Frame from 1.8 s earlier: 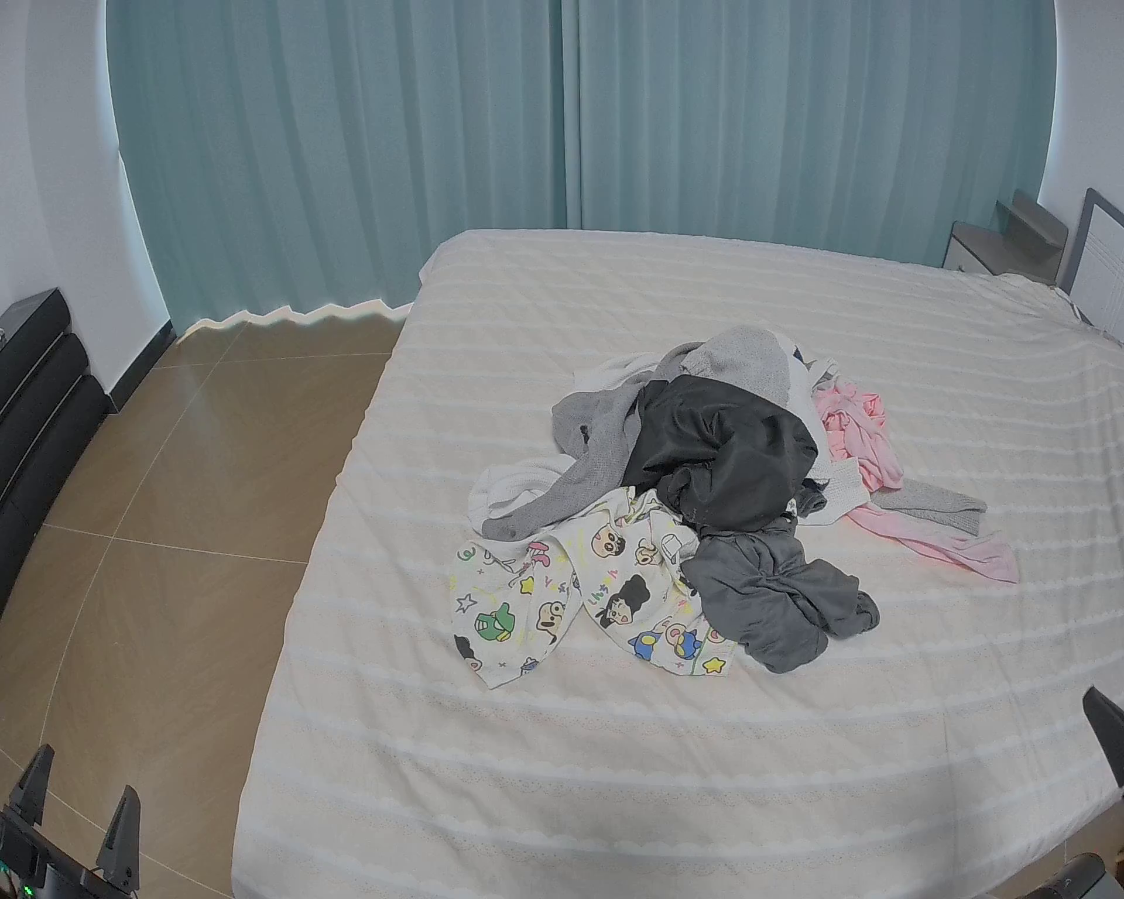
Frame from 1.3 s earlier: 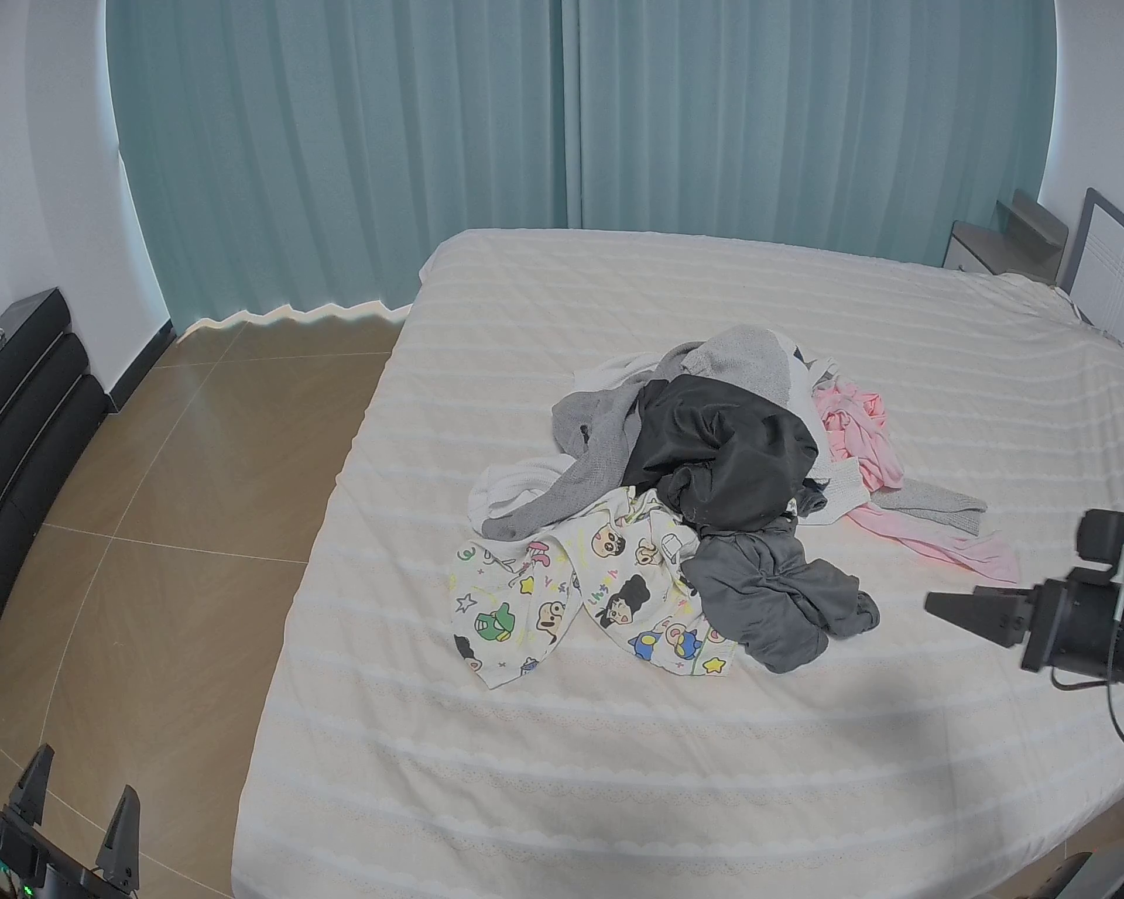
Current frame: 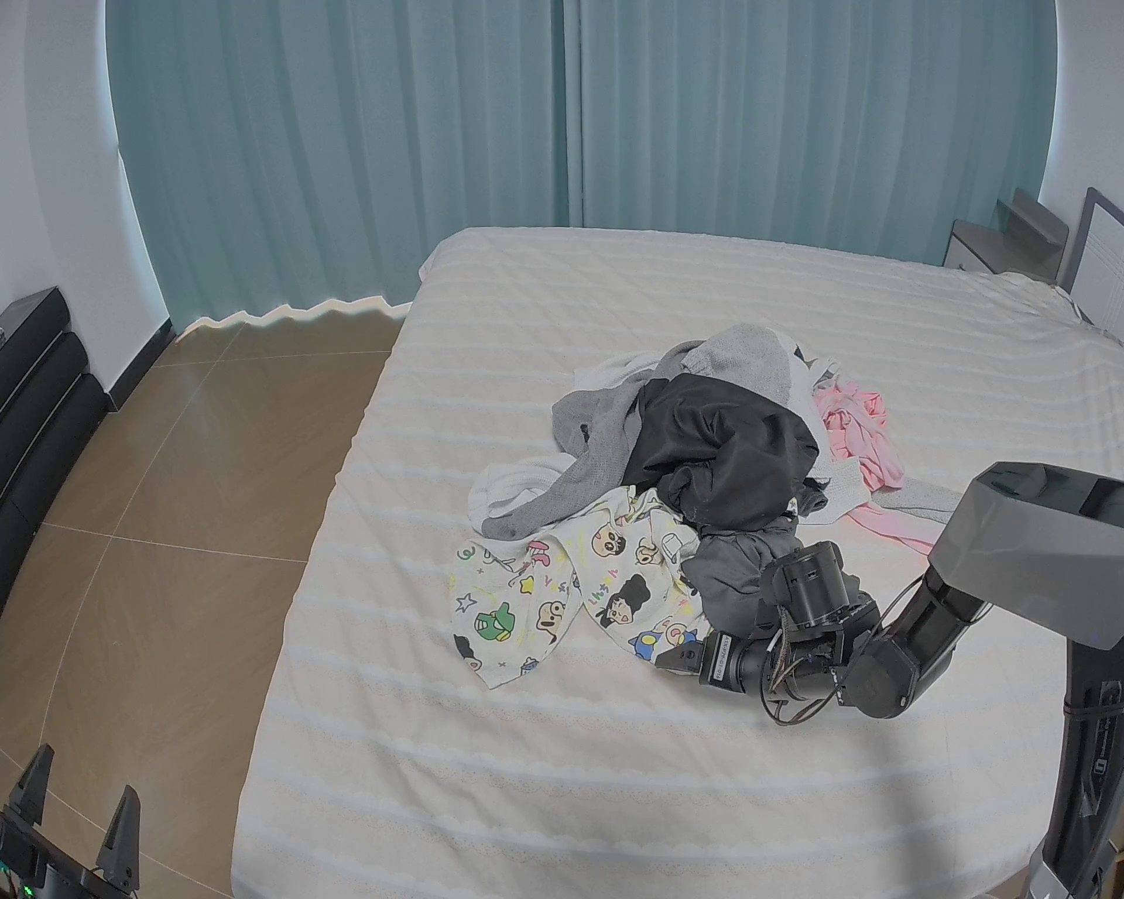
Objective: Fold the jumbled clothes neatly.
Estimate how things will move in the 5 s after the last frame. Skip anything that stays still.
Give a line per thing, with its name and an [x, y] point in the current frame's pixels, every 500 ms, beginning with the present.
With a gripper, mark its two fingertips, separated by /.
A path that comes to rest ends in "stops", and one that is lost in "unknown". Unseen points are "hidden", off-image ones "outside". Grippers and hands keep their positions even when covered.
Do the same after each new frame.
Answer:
white cartoon-print pajama shirt: [588, 583] [588, 583] [588, 583] [588, 583] [594, 581] [629, 582] [691, 600] [732, 599] [731, 573] [715, 556] [710, 553]
robot's left gripper: [49, 753]/[127, 794] [49, 753]/[127, 794] [49, 753]/[127, 794] [49, 753]/[127, 794] [49, 753]/[127, 794] [50, 754]/[127, 795] [29, 732]/[104, 830] [168, 823]/outside [260, 797]/outside [360, 721]/[415, 809] [413, 683]/[483, 748]
robot's right gripper: [658, 650]/[725, 672] [657, 629]/[724, 652] [656, 623]/[712, 642] [678, 636]/[682, 637] [708, 622]/[711, 623] [763, 567]/[766, 569] [866, 509]/[866, 511] [898, 402]/[896, 405] [830, 301]/[830, 306] [775, 248]/[775, 254] [753, 253]/[755, 259]

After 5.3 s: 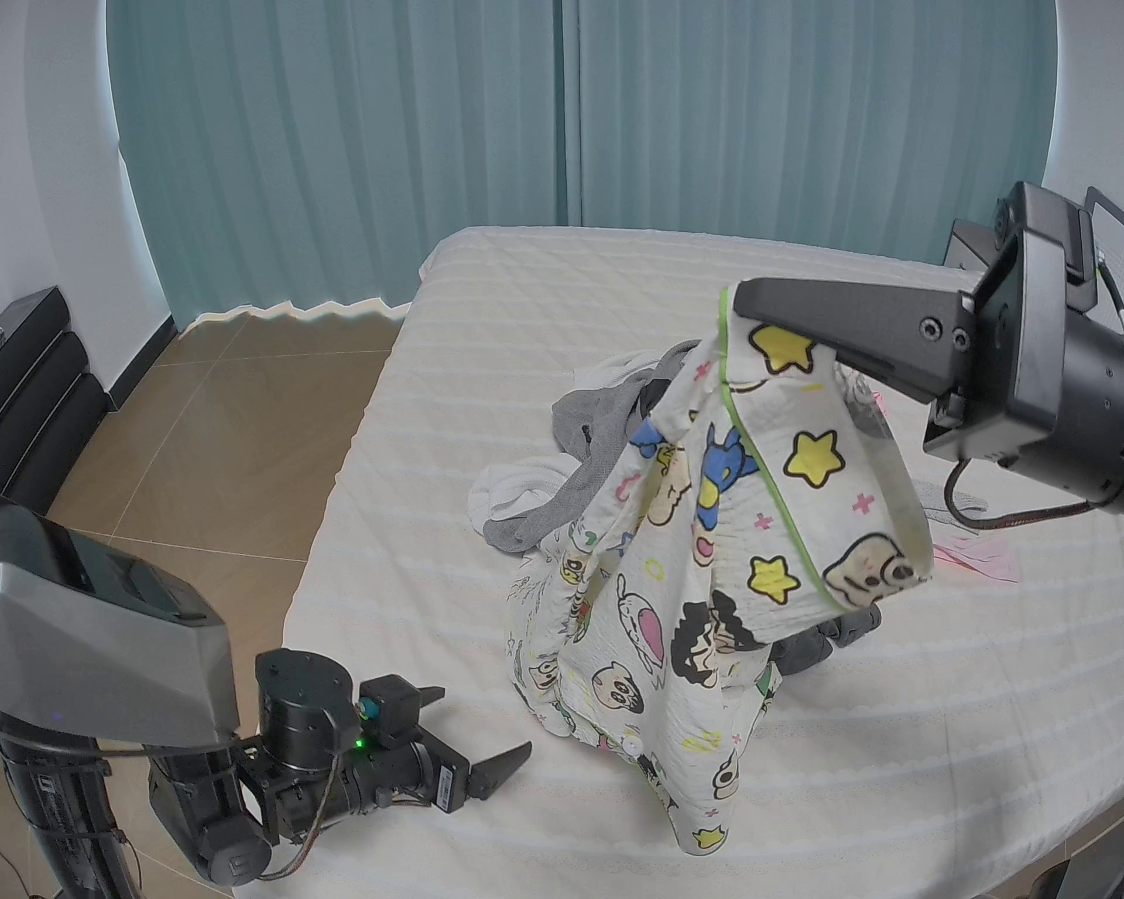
white cartoon-print pajama shirt: [709, 553] [704, 555] [703, 554] [709, 558] [713, 567] [703, 570] [626, 521] [532, 502] [237, 553] [251, 500] [309, 448]
robot's left gripper: [439, 688]/[521, 739] [462, 703]/[546, 748] [482, 665]/[568, 699] [494, 646]/[575, 674] [511, 648]/[515, 650] [375, 508]/[380, 509] [229, 349]/[233, 349] [61, 210]/[64, 207] [30, 218]/[33, 215] [94, 112]/[97, 108] [182, 23]/[186, 16]
robot's right gripper: [753, 259]/[754, 264] [761, 264]/[763, 269] [759, 267]/[761, 273] [770, 261]/[771, 266] [833, 296]/[834, 300] [914, 327]/[914, 331] [988, 296]/[989, 299] [1091, 185]/[1089, 189] [1043, 371]/[1041, 373] [850, 597]/[851, 596] [703, 649]/[706, 647]

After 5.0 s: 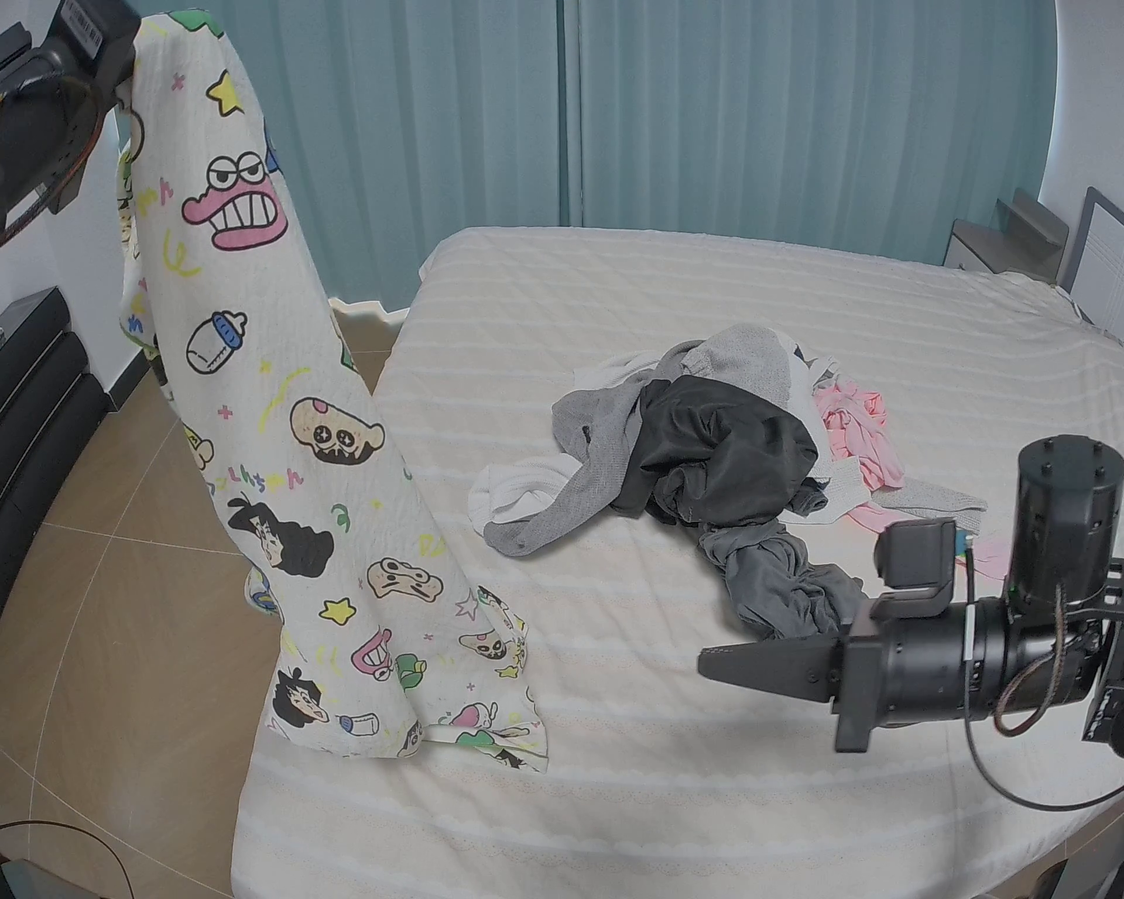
white cartoon-print pajama shirt: [309, 448] [356, 418] [422, 387] [501, 371] [540, 364] [553, 362] [541, 362] [523, 388] [507, 434] [536, 440] [574, 418]
robot's left gripper: [182, 23]/[186, 16] outside outside outside outside outside outside outside [284, 31]/[288, 25] [219, 83]/[224, 78] [194, 133]/[199, 127]
robot's right gripper: [703, 649]/[706, 647] [505, 734]/[516, 726] [381, 824]/[489, 740] [375, 741]/[496, 680] [416, 611]/[539, 583] [487, 550]/[604, 536] [574, 541]/[583, 540] [605, 552]/[611, 551] [750, 515]/[754, 513] [914, 280]/[916, 281] [948, 203]/[949, 206]

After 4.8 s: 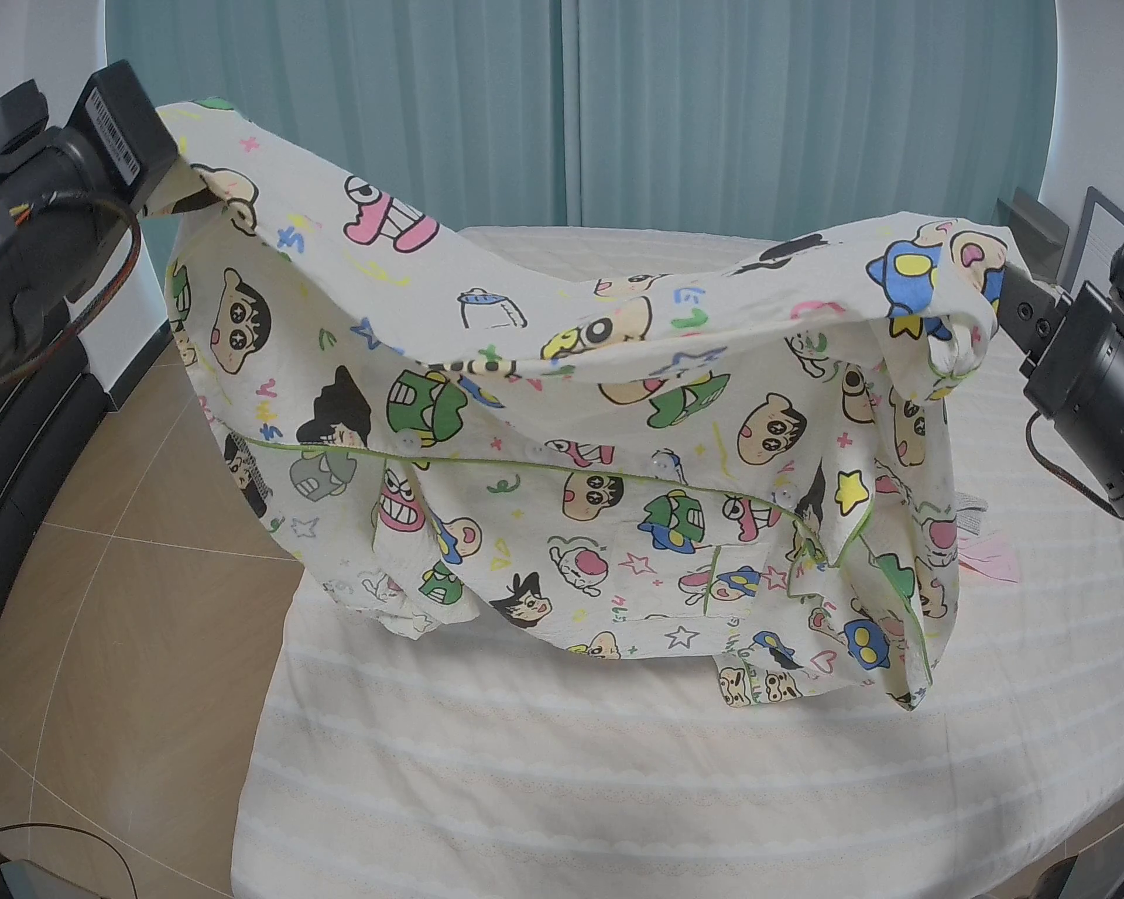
white cartoon-print pajama shirt: [571, 427] [580, 406] [577, 417] [574, 429] [580, 425] [591, 410] [602, 401] [604, 411] [610, 420] [615, 427] [620, 433]
robot's left gripper: [199, 114]/[203, 108] [184, 144]/[188, 139] [152, 177]/[156, 173] [146, 178]/[150, 174] [150, 180]/[154, 175] [142, 153]/[146, 148] [155, 160]/[159, 155] [164, 167]/[168, 162] [174, 172]/[178, 168] [185, 197]/[189, 194] [186, 199]/[191, 196]
robot's right gripper: [937, 211]/[939, 214] [960, 207]/[962, 210] [972, 212]/[973, 215] [971, 229]/[972, 231] [989, 222]/[990, 224] [1024, 205]/[1025, 208] [1030, 198]/[1030, 201] [1028, 194]/[1029, 197] [1021, 199]/[1021, 202] stops

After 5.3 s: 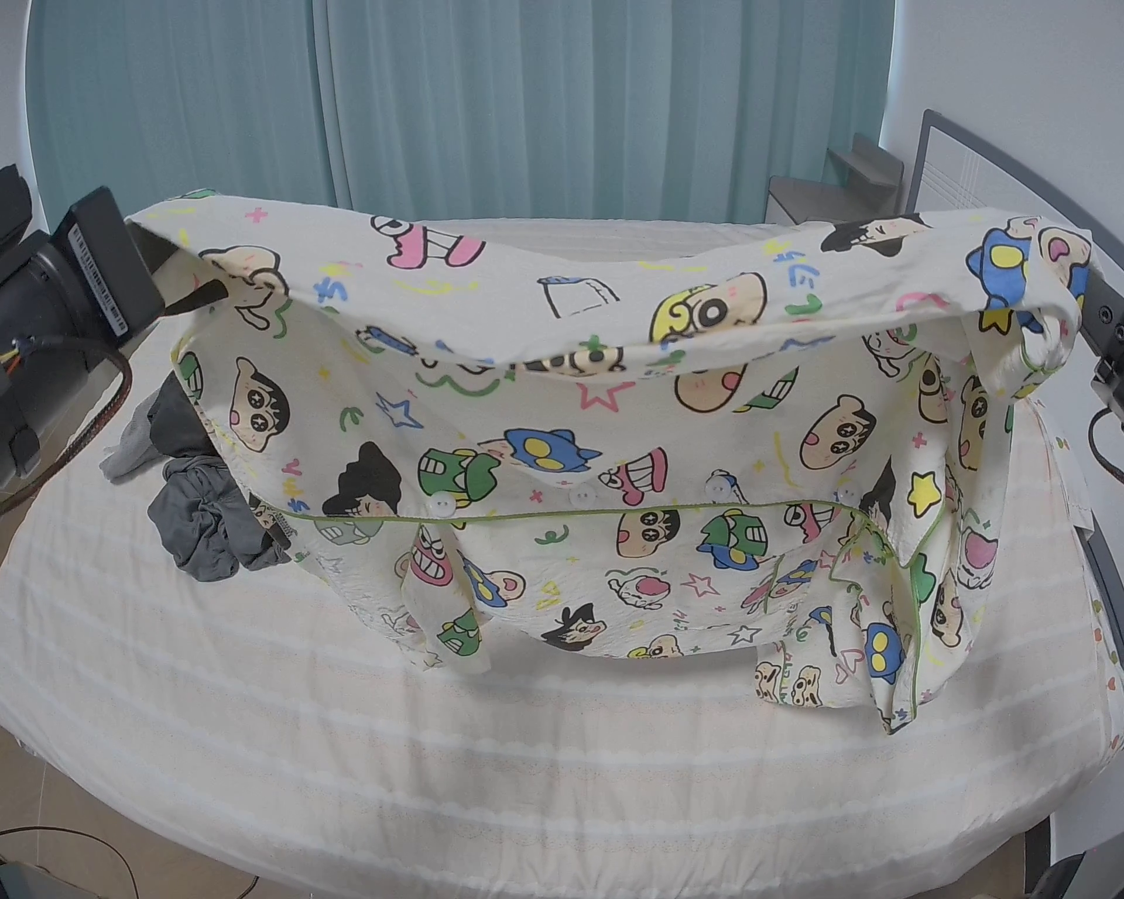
white cartoon-print pajama shirt: [623, 435] [623, 420] [636, 453] [625, 495] [627, 540] [631, 551] [636, 564] [643, 590] [653, 616] [661, 639] [667, 648]
robot's left gripper: [188, 202]/[192, 198] [189, 206]/[193, 202] [186, 232]/[190, 229] [155, 267]/[159, 263] [188, 344]/[192, 342] [235, 340]/[239, 338] [297, 368]/[301, 366] [383, 391]/[387, 389] [452, 437]/[456, 436] [465, 427]/[492, 420] [433, 451]/[506, 433]
robot's right gripper: [1022, 207]/[1022, 209] [1027, 211]/[1027, 214] [1048, 250]/[1048, 253] [1104, 339]/[1102, 340] [1056, 369]/[1054, 369] [984, 335]/[984, 337] [913, 347]/[915, 348] [881, 384]/[884, 385] [870, 434]/[872, 436] [852, 445]/[858, 448] [832, 435]/[886, 456]

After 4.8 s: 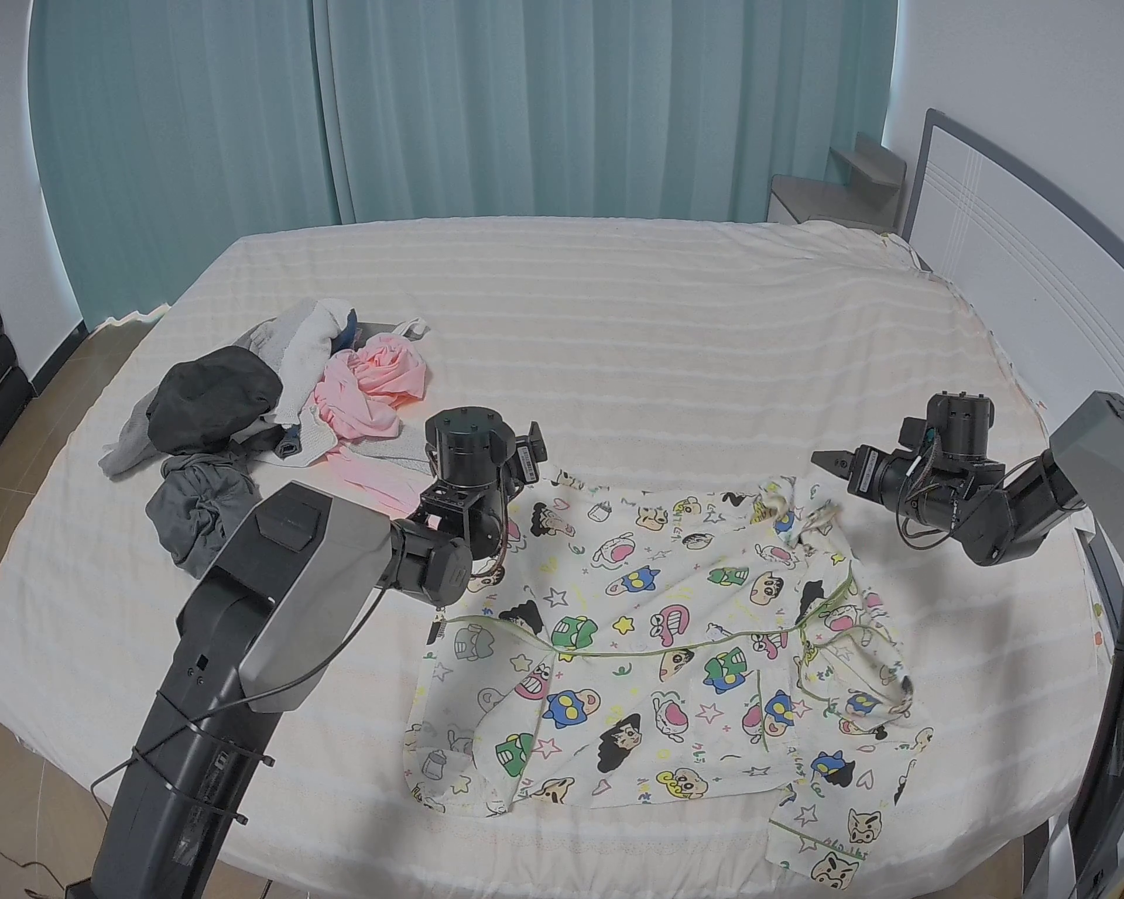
robot's left gripper: [449, 440]/[524, 422] [410, 426]/[483, 404] [390, 458]/[471, 442] [415, 662]/[502, 659] [449, 757]/[536, 761] [452, 725]/[534, 722] [462, 728]/[540, 719] [495, 729]/[499, 729] [461, 708]/[465, 708] [449, 704]/[452, 704] [450, 717]/[454, 717]
robot's right gripper: [816, 448]/[868, 468] [848, 454]/[901, 475] [857, 488]/[909, 505] [880, 573]/[929, 581] [899, 597]/[944, 601] [901, 596]/[946, 599] [902, 595]/[947, 598] [902, 594]/[947, 598] [902, 595]/[947, 598] [895, 614]/[938, 614] [836, 716]/[883, 705]

